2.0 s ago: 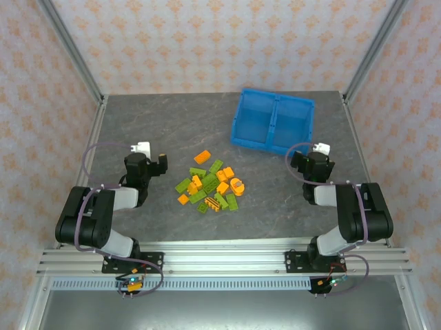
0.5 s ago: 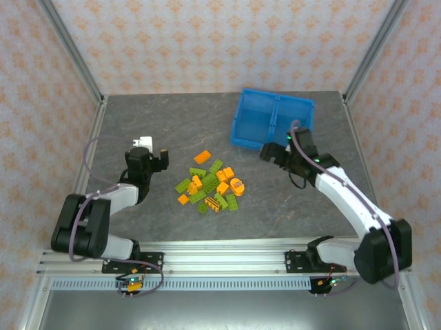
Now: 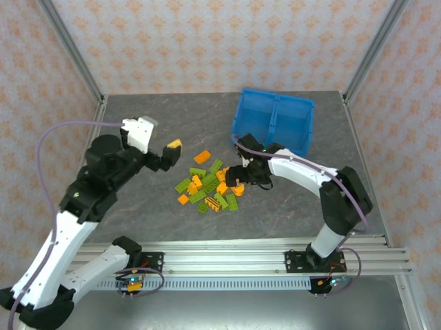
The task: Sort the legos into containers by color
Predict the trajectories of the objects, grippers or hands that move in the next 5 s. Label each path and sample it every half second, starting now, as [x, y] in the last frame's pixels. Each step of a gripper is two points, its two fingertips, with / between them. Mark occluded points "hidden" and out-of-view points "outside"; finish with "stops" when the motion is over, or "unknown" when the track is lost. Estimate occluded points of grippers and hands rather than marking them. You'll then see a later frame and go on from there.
round orange lego piece: [237, 186] [237, 186] [238, 183] hidden [289, 123] stops
long green lego brick: [198, 172] [198, 172] [198, 172] [198, 172] [198, 172] [198, 172] [198, 172] [196, 171] [190, 166] stops
long green lego brick: [207, 179] [207, 179] [207, 179] [207, 179] [207, 179] [207, 179] [207, 179] [206, 177] [203, 171] stops
robot's left gripper: [150, 126]/[179, 140] [175, 183]/[184, 210] [188, 162]/[195, 192] [185, 151]/[200, 177] [182, 147]/[198, 174] [184, 152]/[196, 180] [184, 158]/[195, 184] stops
robot's right gripper: [232, 183]/[254, 181] [234, 187]/[245, 186] [239, 165]/[248, 165] [285, 116]/[293, 119] [286, 119]/[297, 124] [282, 120]/[294, 127] [217, 175]/[231, 174] [216, 187]/[232, 187] [223, 186]/[233, 187] [240, 162]/[247, 164] [285, 129]/[291, 132]

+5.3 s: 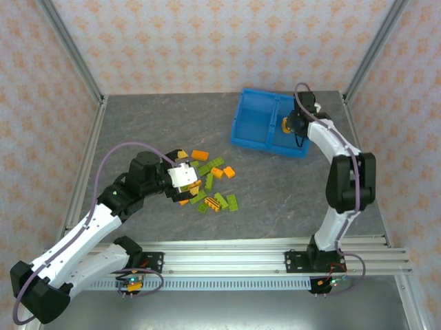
small orange lego brick: [229, 173] [229, 173] [229, 173] [229, 173] [230, 173] hidden hidden hidden [283, 133] hidden [283, 133]
robot's left gripper: [188, 157]/[197, 185] [188, 153]/[201, 179] [193, 162]/[201, 188] [198, 173]/[200, 201] [198, 170]/[201, 198] [199, 170]/[201, 198] [198, 166]/[203, 194] [194, 153]/[207, 178] [193, 153]/[207, 178] [190, 151]/[207, 172] [182, 140]/[205, 145]
robot's right gripper: [293, 124]/[298, 127] [285, 122]/[295, 129] [256, 138]/[270, 141] [226, 171]/[240, 168] [226, 176]/[238, 173] [231, 175]/[238, 172] [234, 166]/[240, 165] [282, 129]/[288, 132] [283, 123]/[293, 130] [278, 131]/[293, 140] [235, 171]/[256, 175]

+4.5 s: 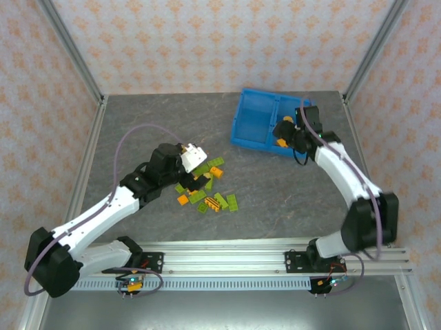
long orange lego brick: hidden [200, 155] [200, 155] hidden hidden hidden hidden hidden hidden hidden [296, 131]
robot's left gripper: [190, 151]/[207, 173] [182, 139]/[205, 144] [190, 150]/[211, 153] [192, 154]/[212, 157] [196, 155]/[210, 158] [200, 150]/[214, 154] [259, 121]/[275, 128] [278, 122]/[294, 130] [271, 119]/[292, 129] [193, 128]/[217, 149] [173, 189]/[182, 217]
robot's right gripper: [278, 131]/[293, 140] [236, 170]/[256, 175] [237, 176]/[258, 180] [239, 175]/[261, 179] [242, 174]/[264, 178] [244, 171]/[266, 177] [284, 155]/[306, 167] [303, 164]/[323, 180] [300, 165]/[321, 180] [235, 168]/[260, 170] [206, 180]/[224, 181]

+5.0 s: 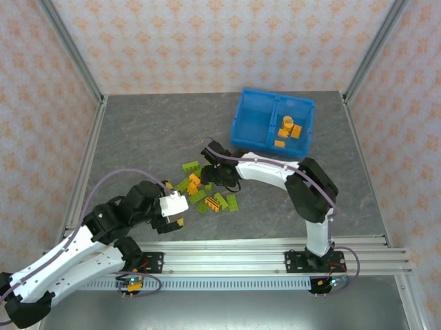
long green lego brick: [209, 181] hidden hidden hidden [252, 129] stops
small green lego brick: [203, 208] [203, 208] [203, 208] [203, 208] [203, 208] [203, 208] [203, 208] [203, 208] [200, 211] [198, 215] [197, 216]
robot's left gripper: [173, 189]/[182, 217] [172, 187]/[182, 214] [174, 186]/[185, 213] [172, 180]/[187, 204] [170, 178]/[187, 202] [170, 177]/[186, 201] [176, 183]/[188, 208] stops
robot's right gripper: [206, 180]/[223, 181] [210, 184]/[217, 185] [212, 163]/[218, 164] [251, 116]/[257, 118] [249, 123]/[258, 125] [246, 126]/[256, 129] [219, 195]/[230, 194] [216, 200]/[225, 198] [215, 197]/[222, 195] [221, 198]/[227, 197] [234, 153]/[239, 153]

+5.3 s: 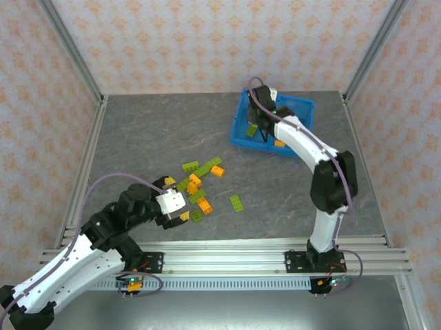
chunky orange lego brick: [218, 171] [218, 171] [218, 171] [218, 171] hidden hidden hidden [262, 136] hidden hidden [289, 140]
robot's left gripper: [176, 183]/[188, 210] [173, 182]/[187, 207] [176, 178]/[192, 201] [206, 155]/[228, 166] [210, 166]/[227, 174] [215, 173]/[227, 179] [225, 162]/[236, 168] [264, 130]/[275, 137] [286, 127]/[296, 136] [281, 120]/[296, 134] [217, 142]/[236, 167]
robot's right gripper: [255, 114]/[259, 115] [247, 111]/[255, 114] [245, 120]/[257, 124] [253, 176]/[276, 174] [257, 189]/[280, 188] [257, 187]/[280, 187] [261, 182]/[286, 183] [289, 171]/[315, 178] [297, 173]/[321, 183] [296, 174]/[321, 183] [255, 174]/[279, 178]

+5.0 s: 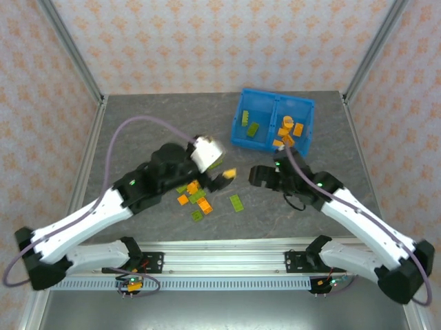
flat green lego brick: [236, 203] hidden hidden hidden hidden hidden hidden [265, 118] stops
robot's left gripper: [216, 143]/[234, 168] [188, 197]/[191, 226] [185, 198]/[187, 227] [187, 197]/[190, 226] [176, 181]/[188, 208] [173, 178]/[187, 205] [174, 181]/[186, 207] [171, 167]/[190, 188] [188, 197]/[213, 197] [197, 207]/[214, 203] [201, 206]/[208, 205]
robot's right gripper: [254, 174]/[278, 178] [229, 208]/[251, 204] [233, 207]/[244, 205] [233, 200]/[240, 199] [254, 133]/[260, 134] [251, 112]/[258, 114] [249, 111]/[260, 114] [240, 143]/[256, 144] [245, 183]/[264, 182] stops

